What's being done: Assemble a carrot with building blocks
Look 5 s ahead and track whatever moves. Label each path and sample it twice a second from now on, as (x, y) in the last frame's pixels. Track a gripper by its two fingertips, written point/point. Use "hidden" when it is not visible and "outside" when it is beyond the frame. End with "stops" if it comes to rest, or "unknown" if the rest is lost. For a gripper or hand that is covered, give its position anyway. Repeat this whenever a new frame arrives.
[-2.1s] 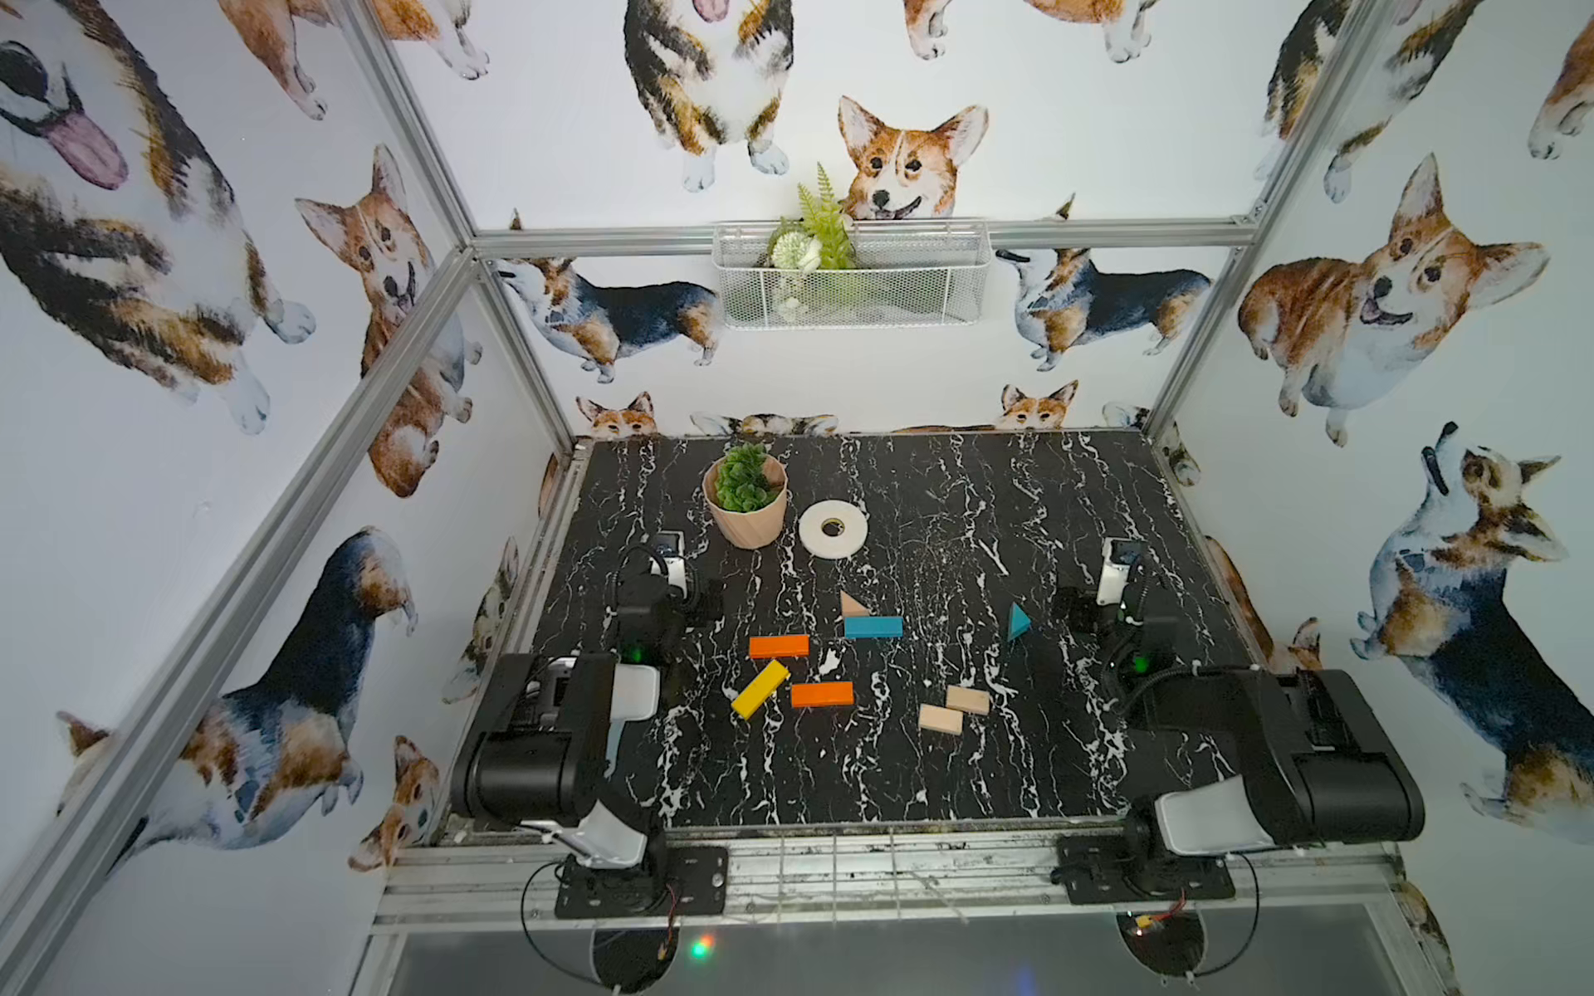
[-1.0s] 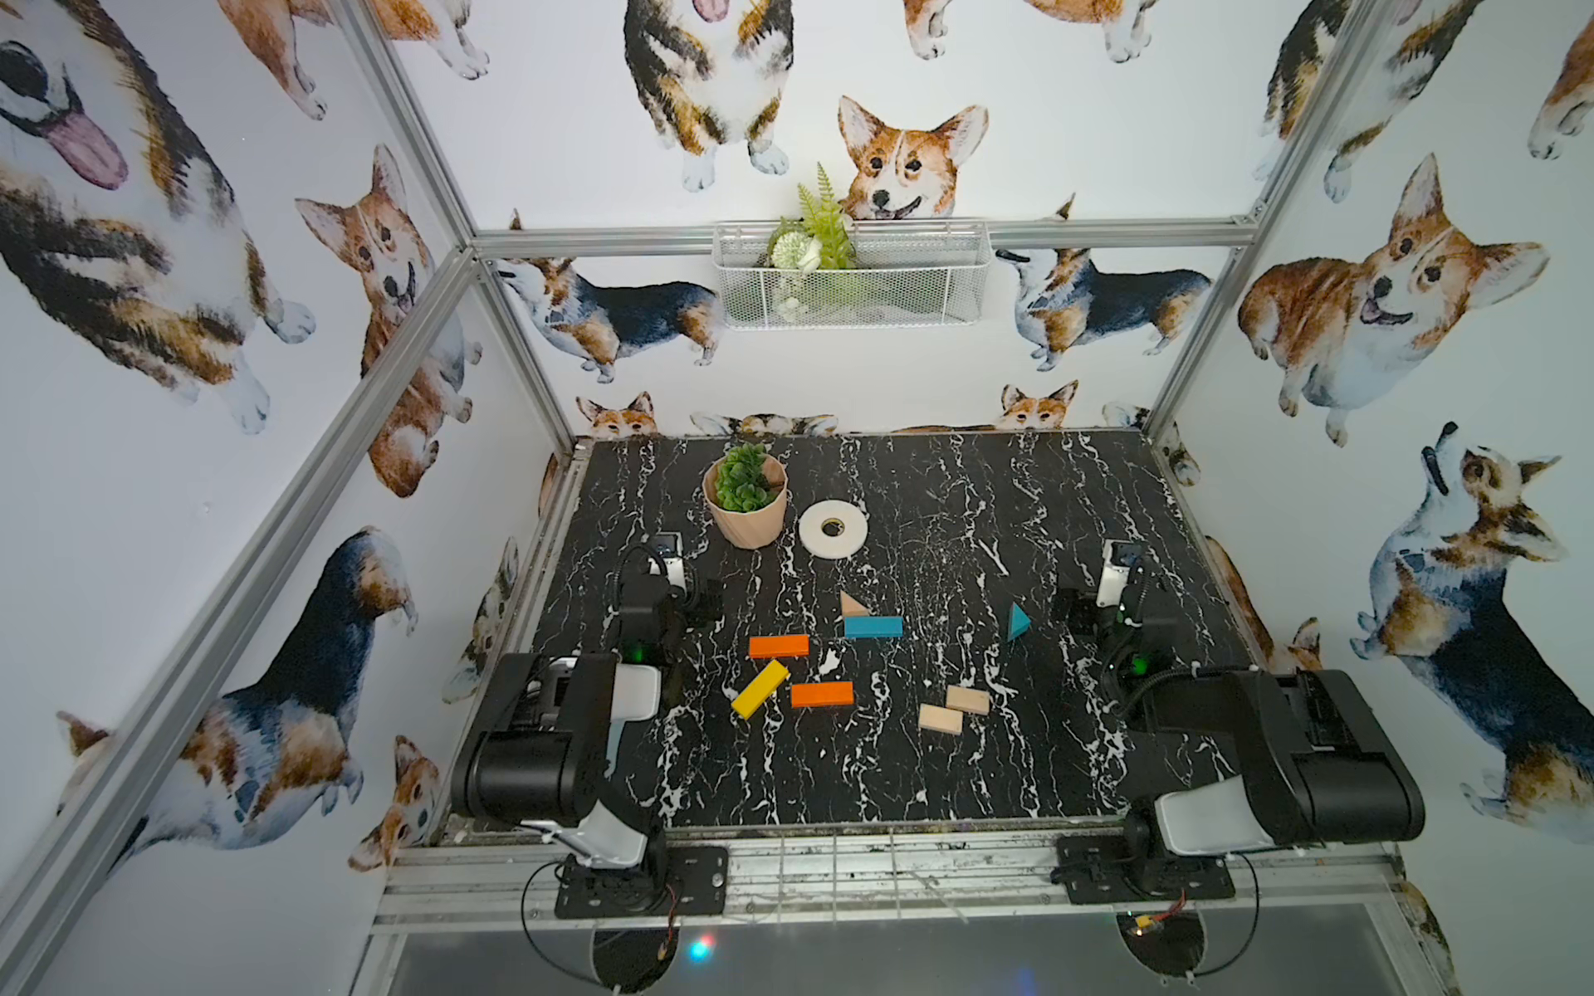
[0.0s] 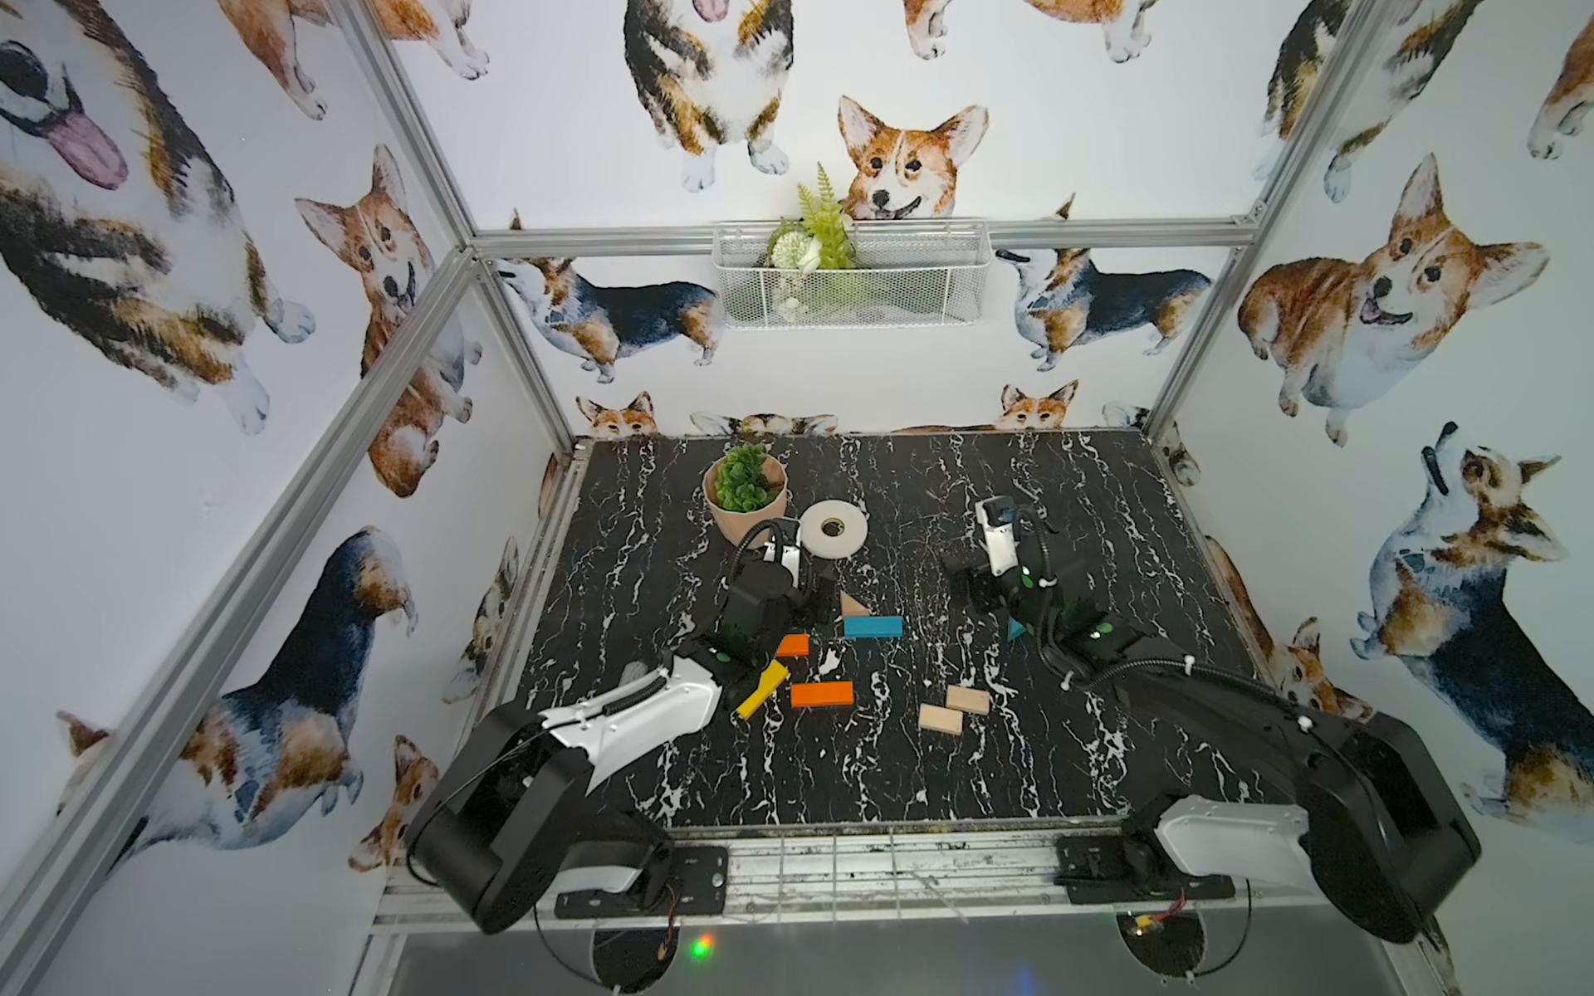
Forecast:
right gripper: (956, 600)/(949, 573) (902, 614)/(892, 588) (883, 613)/(871, 588) (863, 620)/(848, 595) (876, 615)/(861, 590) (1000, 633)/(993, 602) (1019, 635)/(1016, 605) (1011, 629)/(1011, 599) (1010, 627)/(1011, 597) (1004, 629)/(1005, 600) (990, 627)/(990, 599)

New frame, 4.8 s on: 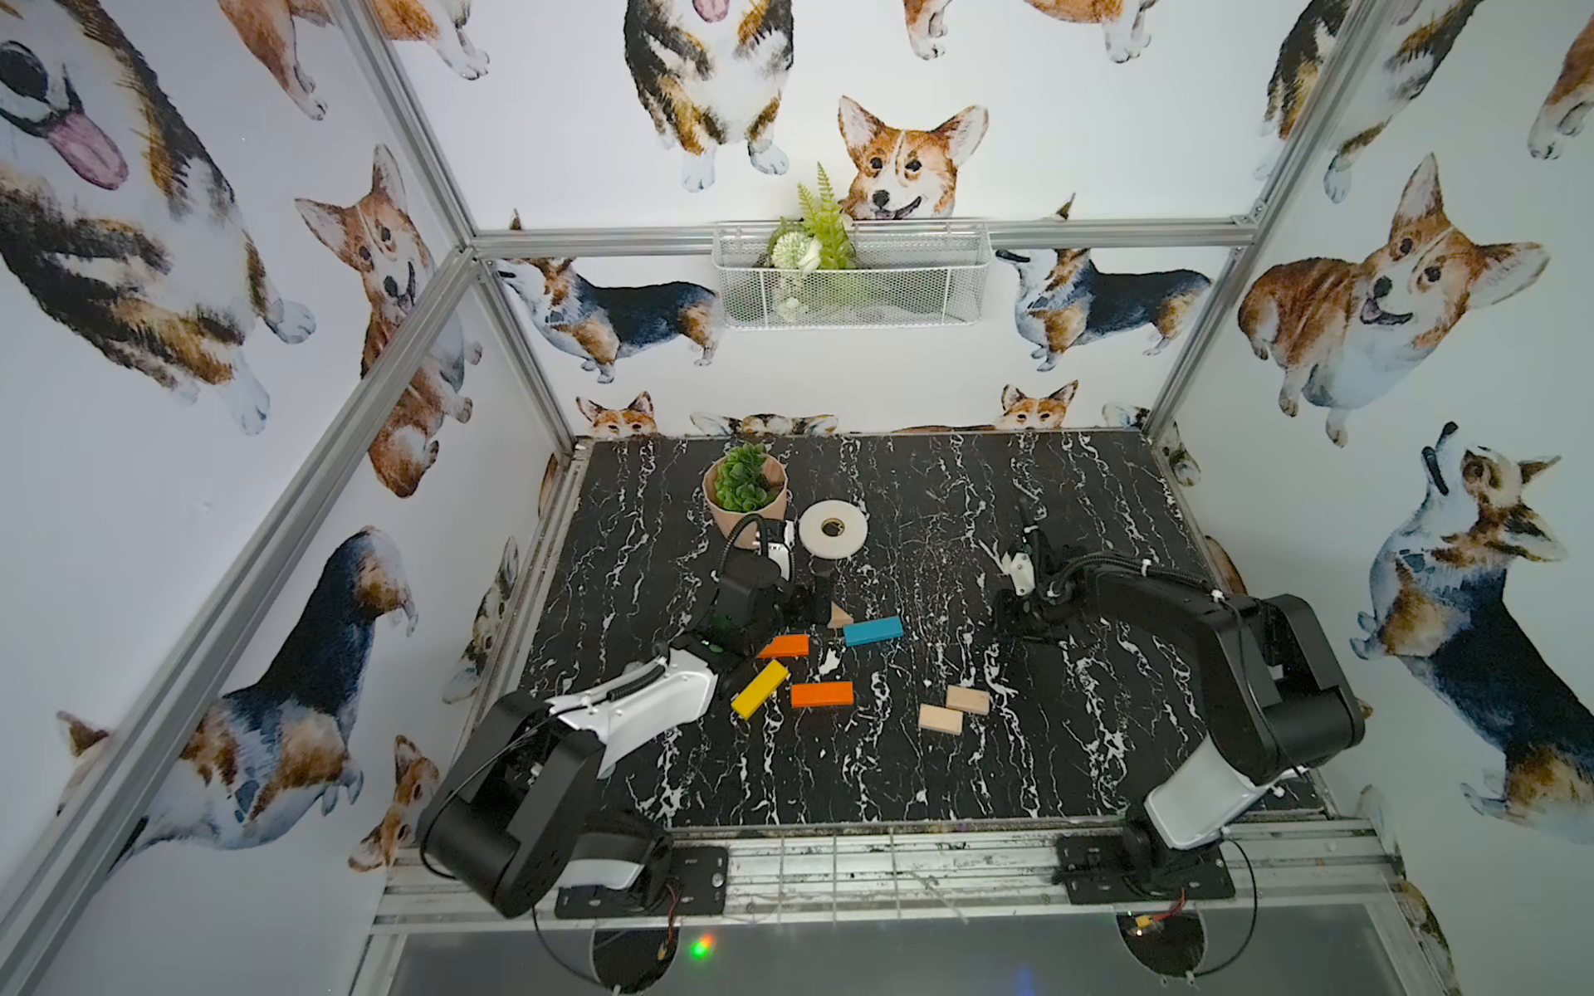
right gripper: (996, 627)/(996, 600) (980, 625)/(982, 598) (962, 619)/(962, 592) (955, 614)/(955, 586) (957, 610)/(959, 582) (954, 607)/(956, 580) (945, 606)/(946, 579) (934, 592)/(933, 565) (926, 577)/(924, 552) stops

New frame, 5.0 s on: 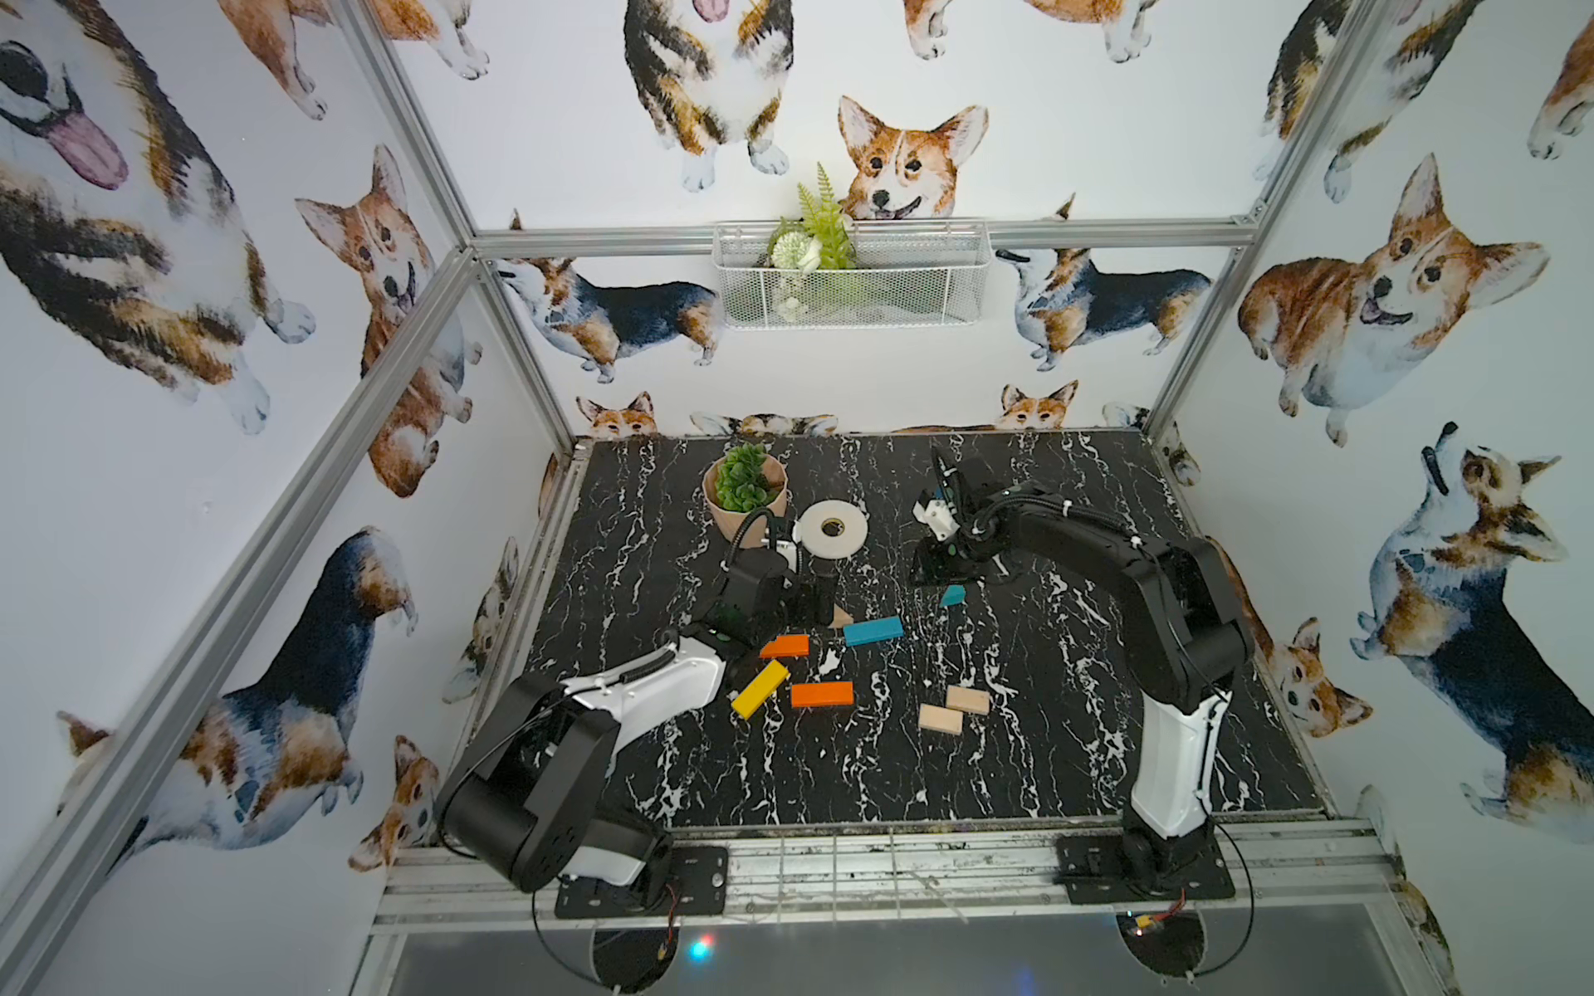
left gripper: (834, 585)/(832, 622) (836, 598)/(832, 635) (842, 605)/(838, 641) (849, 610)/(847, 645) (857, 609)/(852, 644) stops
right gripper: (917, 585)/(917, 558) (946, 602)/(948, 574) (949, 605)/(949, 578) (947, 605)/(944, 578) (934, 598)/(930, 571) (921, 590)/(917, 565) stops

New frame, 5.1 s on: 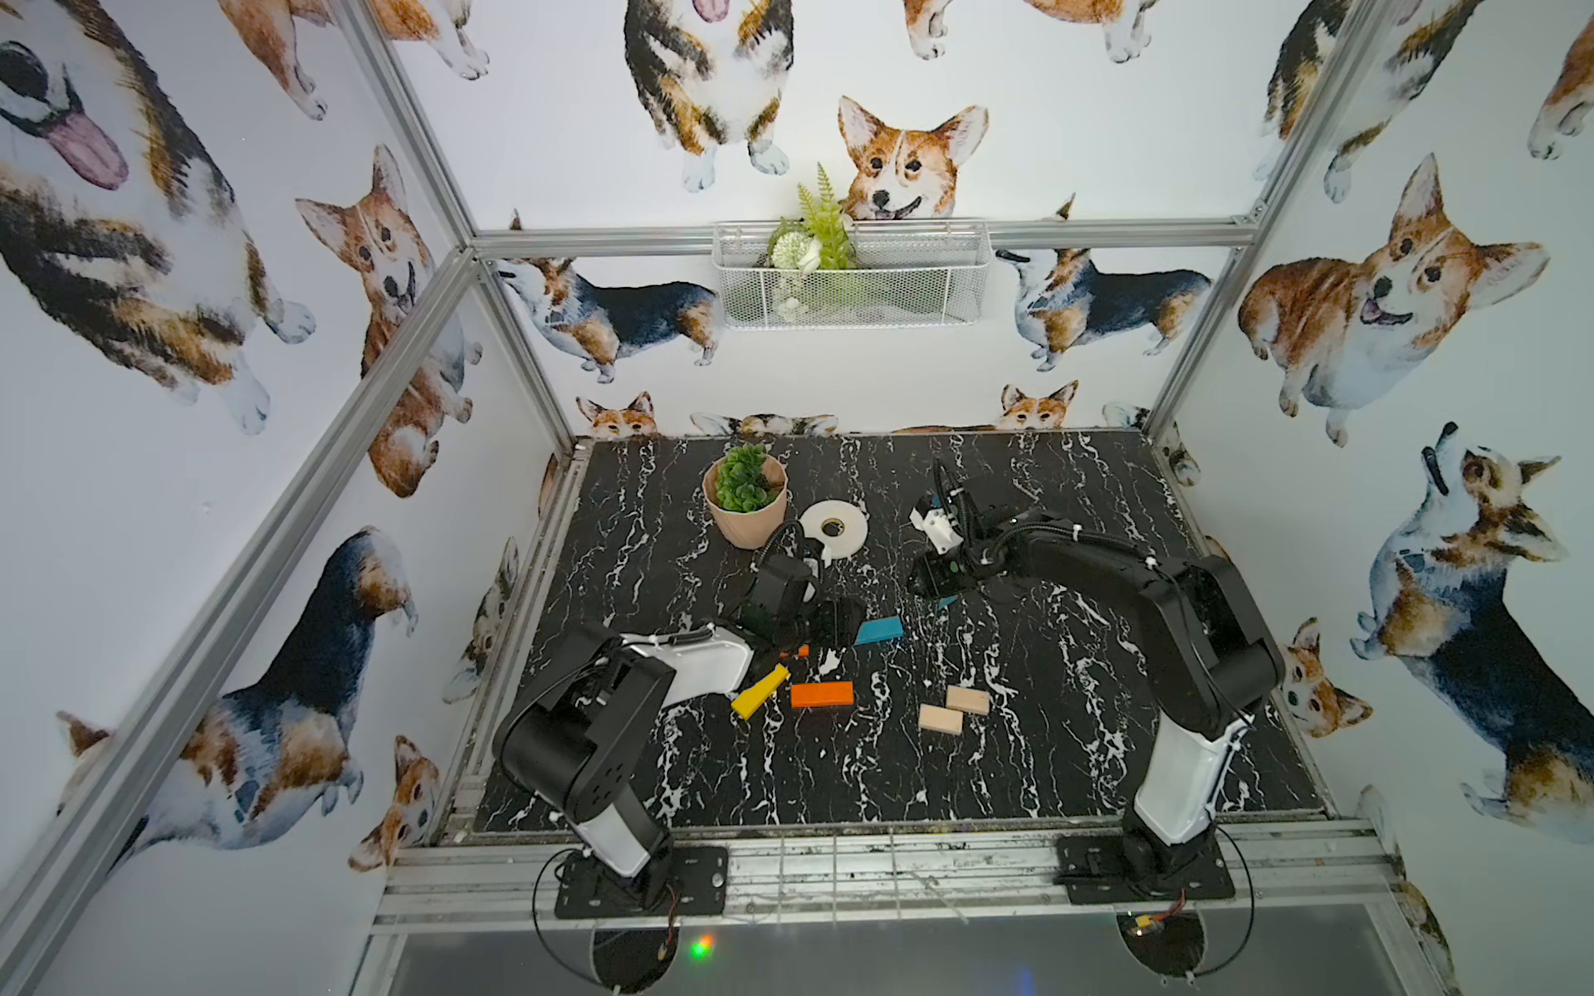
teal triangular block: (944, 595) (943, 595) (941, 595) (934, 593) (927, 590) (927, 589) (925, 589) (920, 592) (915, 595) stops

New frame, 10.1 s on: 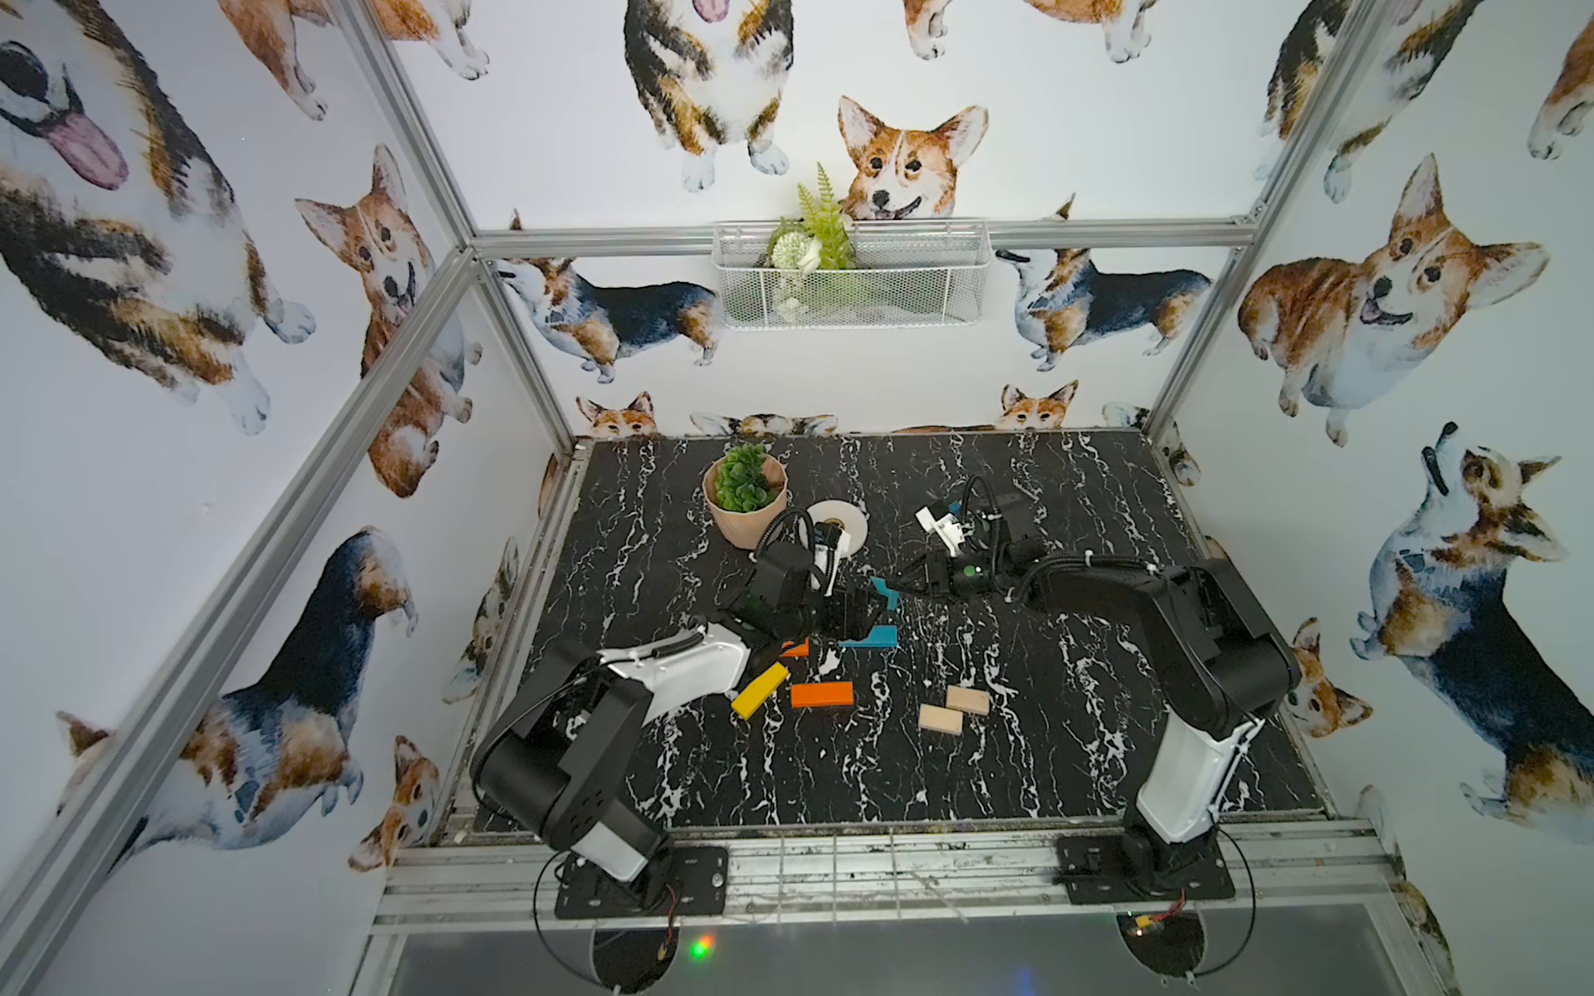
teal triangular block: (884, 595) (872, 594) (859, 593) hidden (881, 625) stops
left gripper: (884, 598)/(869, 635) (885, 600)/(869, 637) (887, 603)/(869, 640) (884, 605)/(869, 640) (881, 606)/(866, 640) (881, 607)/(865, 640) (864, 599)/(851, 634) (829, 588)/(824, 625) stops
right gripper: (894, 590)/(887, 580) (883, 594)/(876, 583) (872, 598)/(864, 585) (867, 615)/(859, 600) (875, 617)/(864, 602) (882, 615)/(871, 599) (893, 612)/(884, 594) (907, 608)/(899, 588) (884, 619)/(874, 602) stops

